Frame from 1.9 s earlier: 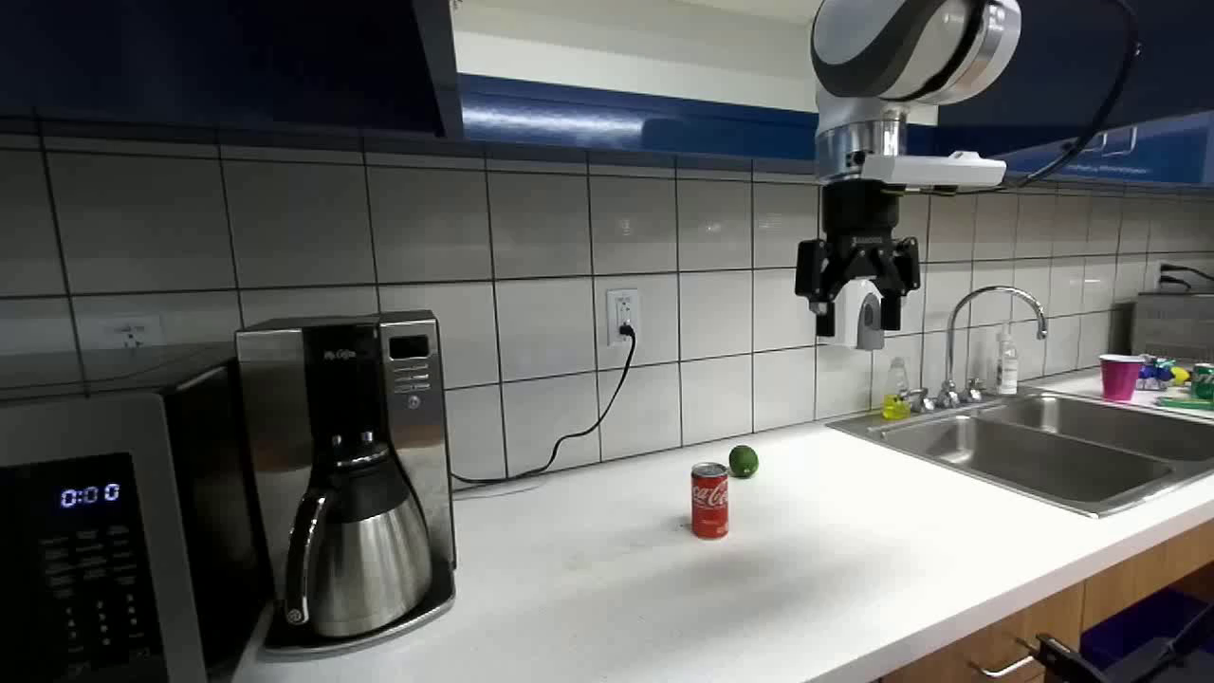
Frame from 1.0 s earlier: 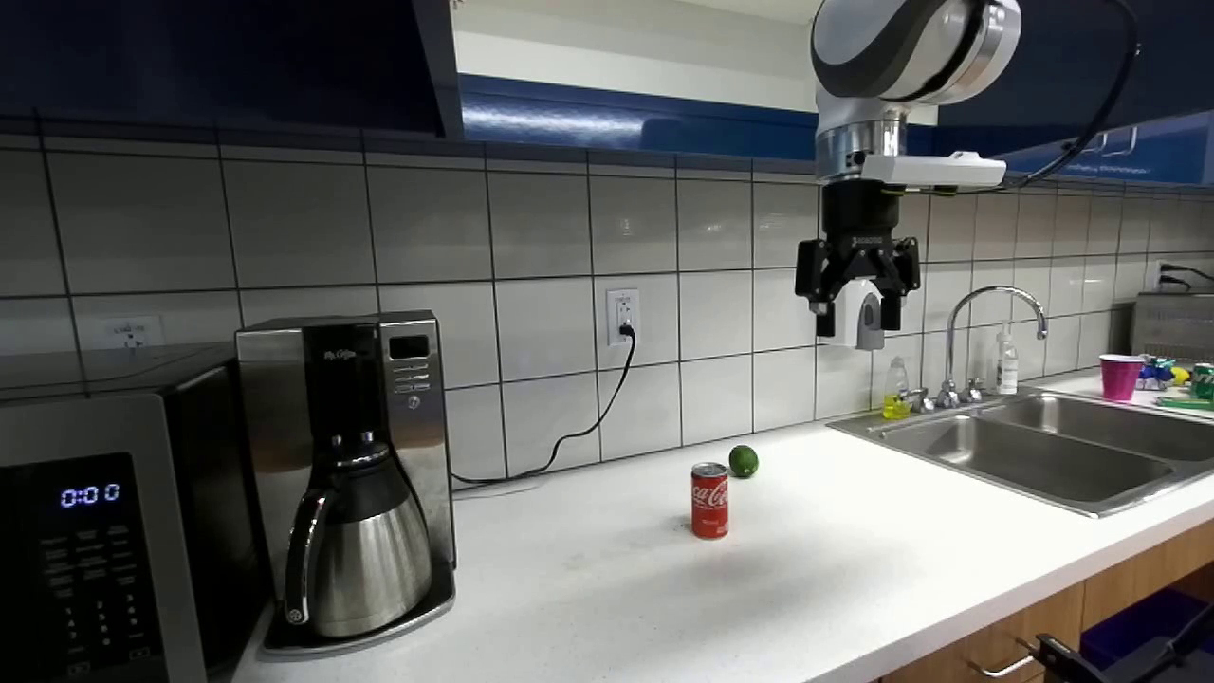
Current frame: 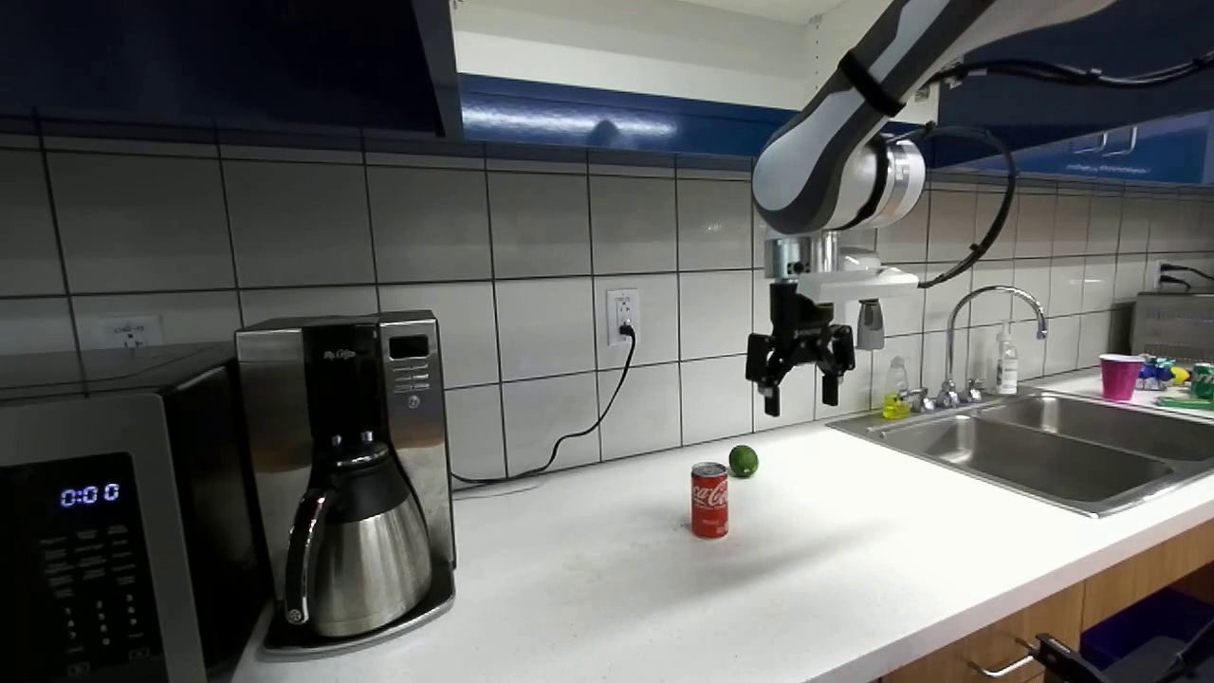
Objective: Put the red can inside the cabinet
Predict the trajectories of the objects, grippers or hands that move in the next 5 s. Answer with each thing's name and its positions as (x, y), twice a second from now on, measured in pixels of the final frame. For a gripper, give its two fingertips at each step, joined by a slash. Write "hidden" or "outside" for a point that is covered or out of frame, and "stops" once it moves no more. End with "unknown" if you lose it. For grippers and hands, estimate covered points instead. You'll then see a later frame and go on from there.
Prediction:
red Coca-Cola can: (709, 501) (709, 501) (709, 501) (709, 501) (708, 501) (706, 500) (701, 498) (698, 497) (698, 489) (696, 467) (695, 446)
gripper: (827, 404)/(776, 415) (796, 450)/(750, 467) (783, 482)/(740, 503) (770, 512)/(727, 533) (747, 502)/(703, 520) (733, 496)/(690, 515) (719, 505)/(688, 518) (715, 505)/(687, 516) (717, 503)/(687, 513) (713, 483)/(685, 494) (712, 455)/(683, 466)

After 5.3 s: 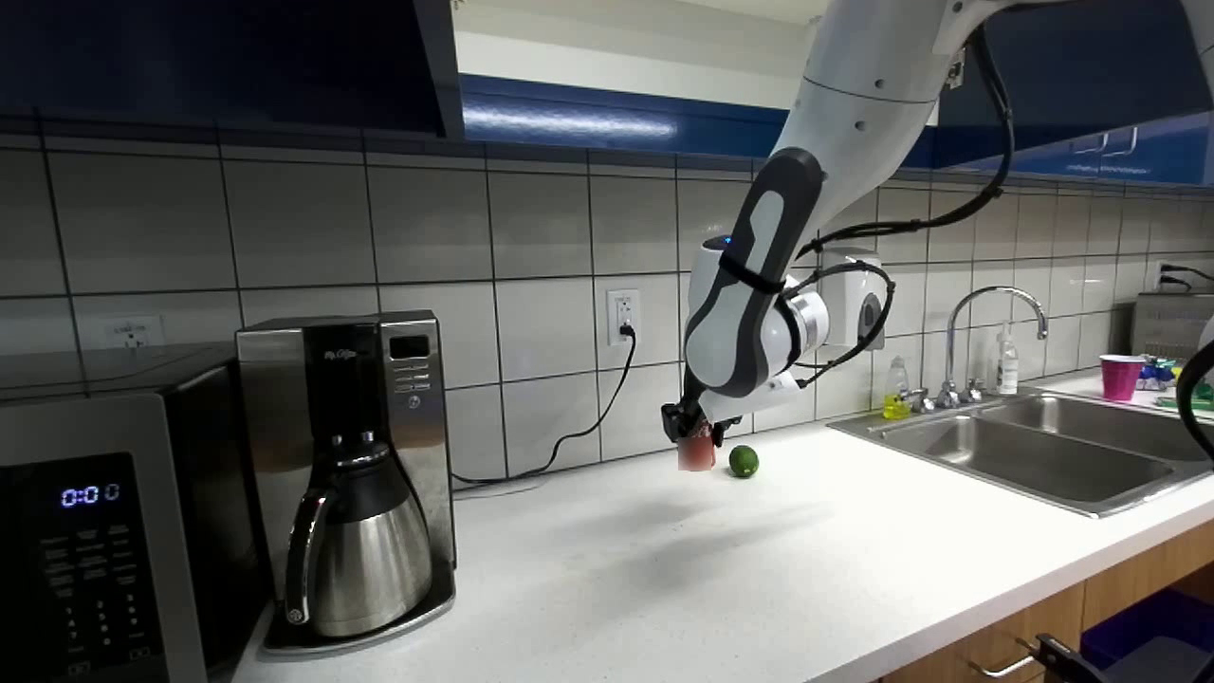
red Coca-Cola can: (694, 434) (703, 410) (712, 385) (721, 332) (729, 275) (737, 218) (745, 165) (746, 100) (733, 66) (718, 39) (704, 37)
gripper: (713, 443)/(685, 454) (722, 422)/(692, 432) (733, 395)/(702, 405) (742, 335)/(708, 344) (746, 286)/(708, 291) (760, 231)/(720, 234) (767, 180)/(726, 183) (769, 113)/(727, 114) (758, 62)/(715, 61) (742, 44)/(701, 43) (725, 46)/(686, 45)

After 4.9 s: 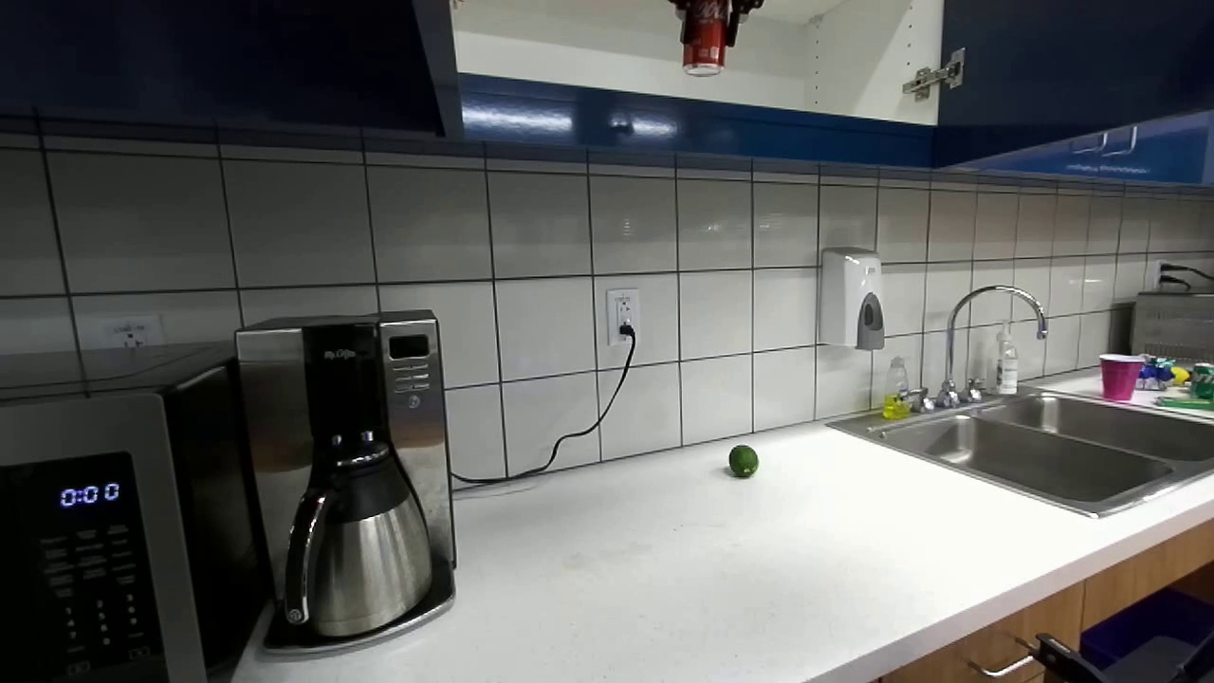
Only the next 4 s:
red Coca-Cola can: (706, 36) (698, 52) (697, 63) stops
gripper: (727, 44)/(688, 43) (717, 66)/(680, 66) (720, 80)/(683, 81) (723, 84)/(678, 85) (731, 76)/(674, 77) (737, 65)/(679, 66) (763, 43)/(701, 45) (795, 48)/(729, 52) (809, 135)/(743, 142)

